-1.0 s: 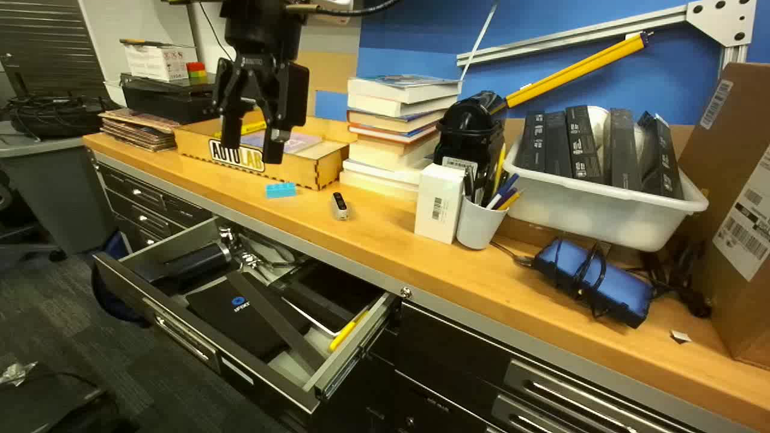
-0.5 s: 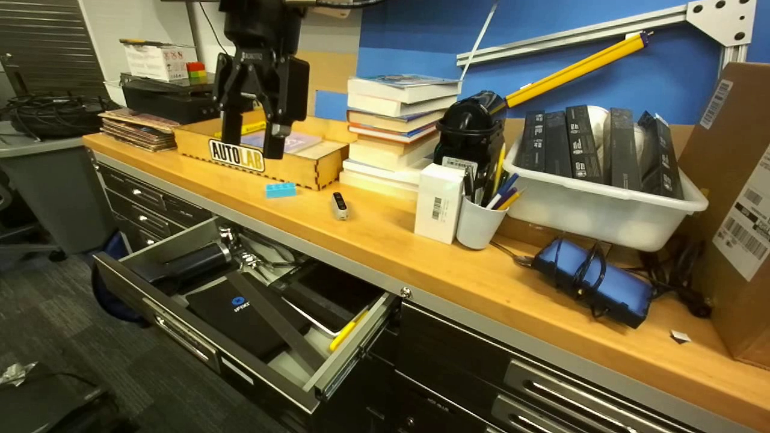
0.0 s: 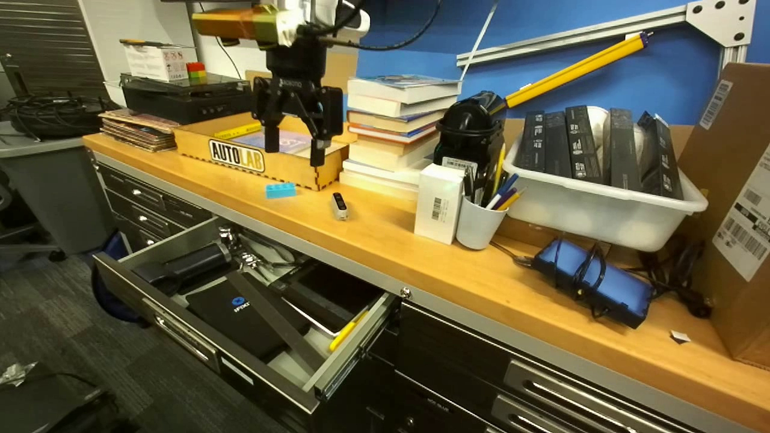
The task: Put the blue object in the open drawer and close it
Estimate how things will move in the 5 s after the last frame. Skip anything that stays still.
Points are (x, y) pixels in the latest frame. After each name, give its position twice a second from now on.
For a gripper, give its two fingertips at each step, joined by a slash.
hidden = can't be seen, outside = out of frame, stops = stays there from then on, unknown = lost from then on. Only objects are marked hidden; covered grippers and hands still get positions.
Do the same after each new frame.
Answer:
blue toy brick: (280, 190) (280, 190) (280, 190) (280, 190) (283, 192) (276, 212) (263, 243) (250, 278) (239, 311) (235, 314) (227, 321)
black metal drawer: (243, 313) (243, 313) (243, 313) (243, 313) (243, 313) (243, 313) (243, 313) (243, 313) (241, 315) (235, 322) (227, 328)
gripper: (317, 166)/(274, 154) (305, 178)/(268, 164) (298, 177)/(273, 162) (285, 187)/(269, 175) (293, 202)/(284, 192) (300, 203)/(295, 199) (299, 225)/(293, 219) (262, 288)/(255, 279) (252, 325)/(241, 302) (231, 343)/(215, 309) (207, 331)/(186, 296)

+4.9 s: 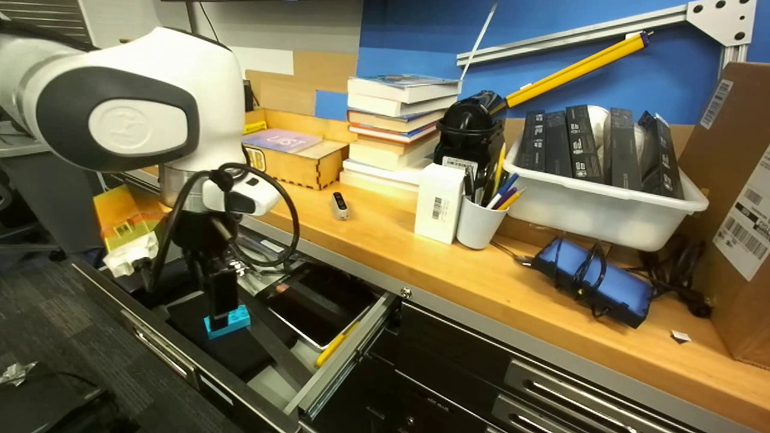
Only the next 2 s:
blue toy brick: (227, 321) (227, 321) (229, 320) (244, 308) (278, 283)
black metal drawer: (227, 328) (227, 328) (229, 327) (242, 316) (267, 295)
gripper: (220, 326)/(200, 292) (167, 364)/(141, 325) (196, 399)/(152, 368) (212, 385)/(170, 358) (246, 339)/(222, 309)

